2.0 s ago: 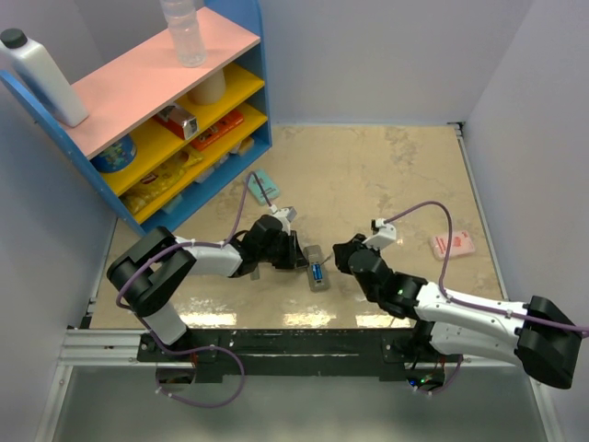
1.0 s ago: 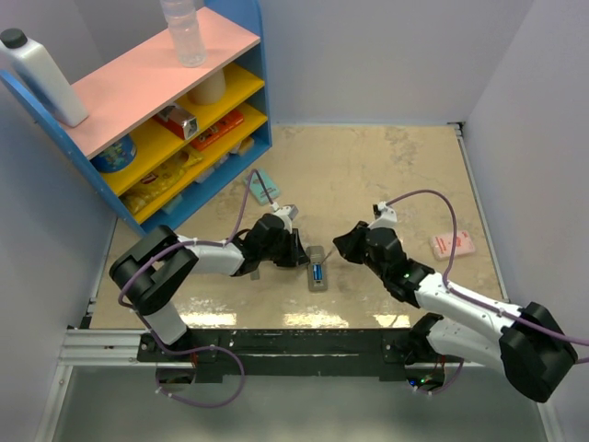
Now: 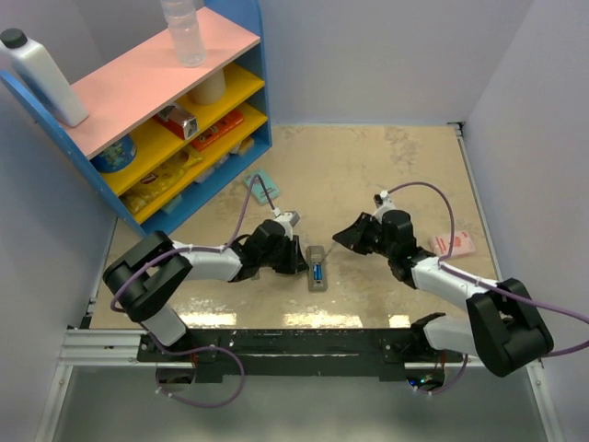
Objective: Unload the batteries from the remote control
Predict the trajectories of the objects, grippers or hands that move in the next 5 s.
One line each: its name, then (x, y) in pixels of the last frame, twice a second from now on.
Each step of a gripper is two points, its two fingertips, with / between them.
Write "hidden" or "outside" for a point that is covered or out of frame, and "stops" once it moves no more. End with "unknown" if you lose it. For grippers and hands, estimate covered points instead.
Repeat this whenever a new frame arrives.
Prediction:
robot's left gripper: (304, 266)/(308, 267) (306, 268)/(310, 269) (306, 264)/(310, 265) (306, 264)/(310, 264) (306, 265)/(310, 265) (303, 267)/(306, 268) (309, 273)/(312, 274) (316, 284)/(319, 285) (309, 274)/(312, 275) stops
robot's right gripper: (334, 237)/(336, 238) (333, 236)/(334, 236) (328, 233)/(330, 234) (325, 233)/(327, 233) (325, 227)/(326, 228) (324, 227)/(326, 227) (326, 233)/(327, 233) stops

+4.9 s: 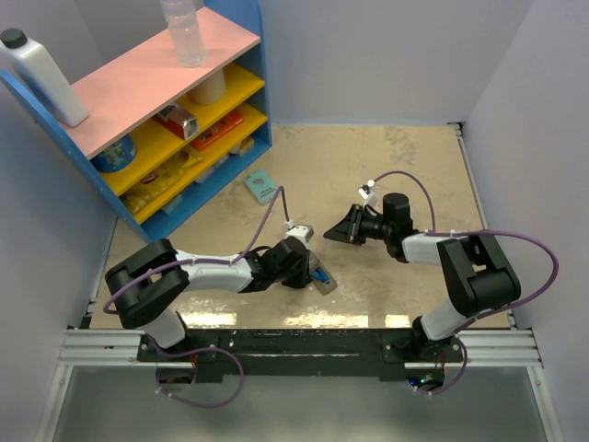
blue battery: (318, 275) (307, 293) (292, 312) (277, 326) (277, 324) (280, 321) stops
thin clear-handled screwdriver: (323, 251) (326, 254) (323, 261) (300, 293) (284, 298) (278, 297) (290, 286) (311, 280) (336, 269) (346, 253) (343, 246)
robot's left gripper: (307, 278)/(310, 279) (304, 277)/(306, 278) (297, 276)/(306, 279) (263, 256)/(273, 257) (248, 252)/(259, 252) (248, 250)/(259, 250) (252, 255)/(262, 255) (272, 234)/(282, 235) (309, 237)/(317, 240) (300, 260)/(307, 262) (310, 277)/(317, 279)
robot's right gripper: (325, 235)/(326, 235) (327, 238)/(328, 238) (331, 237)/(333, 237) (298, 270)/(300, 269) (271, 290)/(273, 289) (277, 278)/(279, 277) (289, 263)/(291, 262) (313, 260)/(315, 259) (336, 251)/(339, 251) (355, 234)/(358, 234) (350, 228)/(353, 228)

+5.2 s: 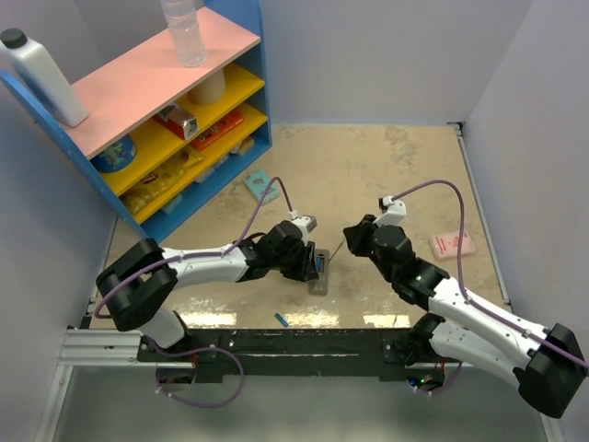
blue battery: (318, 264) (318, 264) (318, 264) (318, 264) (318, 264) (318, 264) (318, 264) (319, 264) (331, 271) (365, 292) (392, 303)
thin clear-handled screwdriver: (341, 245) (339, 247) (338, 247) (337, 248) (338, 249) (339, 249) (339, 248) (338, 247) (339, 252) (355, 256) (393, 251)
robot's left gripper: (311, 274)/(318, 276) (303, 260)/(309, 262) (306, 264)/(312, 265) (310, 265)/(313, 266) (310, 265)/(313, 265) (310, 264)/(313, 264) (310, 262)/(313, 262) (310, 261)/(313, 262) (310, 261)/(313, 261) (309, 261)/(312, 261) (301, 260)/(307, 260)
robot's right gripper: (346, 230)/(349, 230) (344, 234)/(346, 234) (347, 234)/(349, 235) (344, 236)/(346, 237) (347, 237)/(349, 238) (349, 237)/(351, 238) (352, 235)/(354, 236) (345, 232)/(346, 233) (341, 235)/(342, 236) (348, 234)/(349, 235) (414, 243)/(417, 245)

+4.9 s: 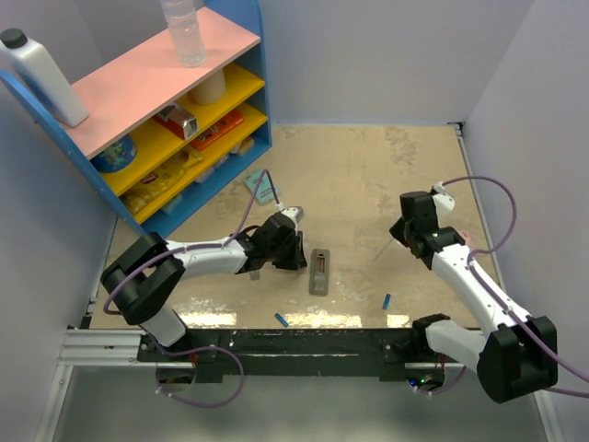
blue battery: (387, 301) (408, 310) hidden hidden hidden hidden hidden hidden hidden hidden (445, 320)
thin clear-handled screwdriver: (388, 244) (408, 271) (376, 265) (369, 263) (379, 254) (389, 244) (370, 251) (364, 254) stops
robot's left gripper: (301, 263)/(306, 264) (296, 259)/(302, 261) (286, 257)/(293, 259) (287, 259)/(294, 261) (287, 256)/(294, 258) (284, 259)/(291, 261) (279, 258)/(287, 260) stops
robot's right gripper: (397, 229)/(400, 231) (429, 259)/(431, 261) (385, 247)/(388, 248) (377, 244)/(379, 245) (403, 236)/(406, 238) (411, 225)/(413, 227) (369, 229)/(371, 230) (362, 235)/(367, 236) (371, 241)/(376, 244) (449, 264)/(452, 273) (459, 288)/(461, 301)

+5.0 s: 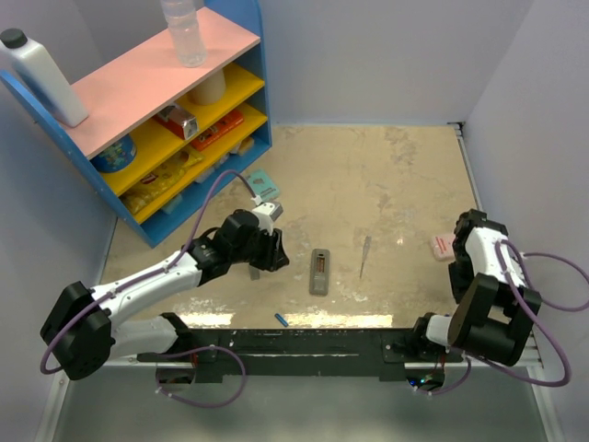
thin clear-handled screwdriver: (364, 257) (364, 257) (364, 257) (364, 257) (364, 257) (361, 261) (344, 253) (336, 262) (335, 265) (340, 271) (380, 285)
robot's left gripper: (279, 257)/(288, 261) (282, 253)/(291, 257) (313, 240)/(321, 244) (296, 220)/(305, 223) (291, 225)/(300, 227) (290, 225)/(298, 227) (300, 233)/(312, 237) (310, 233)/(321, 235) (317, 236)/(326, 237) (331, 243)/(331, 244) (368, 259)/(368, 259)
robot's right gripper: (458, 289)/(460, 303) (457, 288)/(458, 300) (442, 233)/(451, 245) (372, 232)/(384, 236) (359, 245)/(370, 246) (358, 248)/(358, 248) (338, 240)/(339, 240) (327, 248)/(328, 248) (327, 249)/(327, 249) (328, 247)/(338, 243) (352, 217)/(376, 212)

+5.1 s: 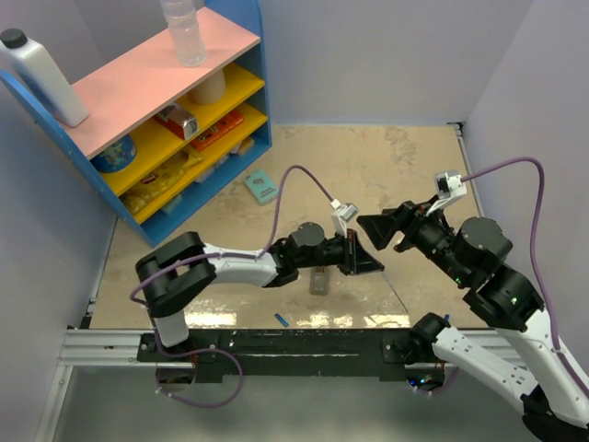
blue battery: (445, 320) (445, 320) (445, 320) (445, 320) (420, 304) (396, 288) (389, 281) stops
thin clear-handled screwdriver: (394, 290) (437, 302) (441, 309) (438, 310) (412, 283) (386, 258) (362, 244) (366, 247) (366, 252) stops
robot's left gripper: (382, 266)/(382, 266) (427, 280)/(427, 280) (434, 288)/(434, 288) (427, 289)/(427, 289) (401, 268)/(402, 268) (382, 245)/(382, 246) (352, 231)/(353, 231) (353, 232)/(355, 233) (343, 235)/(350, 238) (335, 226)/(354, 236) (299, 209)/(324, 224)
robot's right gripper: (358, 215)/(381, 209) (363, 211)/(386, 204) (364, 213)/(389, 206) (365, 213)/(391, 206) (365, 215)/(390, 207) (356, 218)/(382, 211) (353, 221)/(379, 216) (351, 221)/(377, 216) (348, 221)/(374, 217) (352, 226)/(379, 225) (356, 238)/(388, 241)

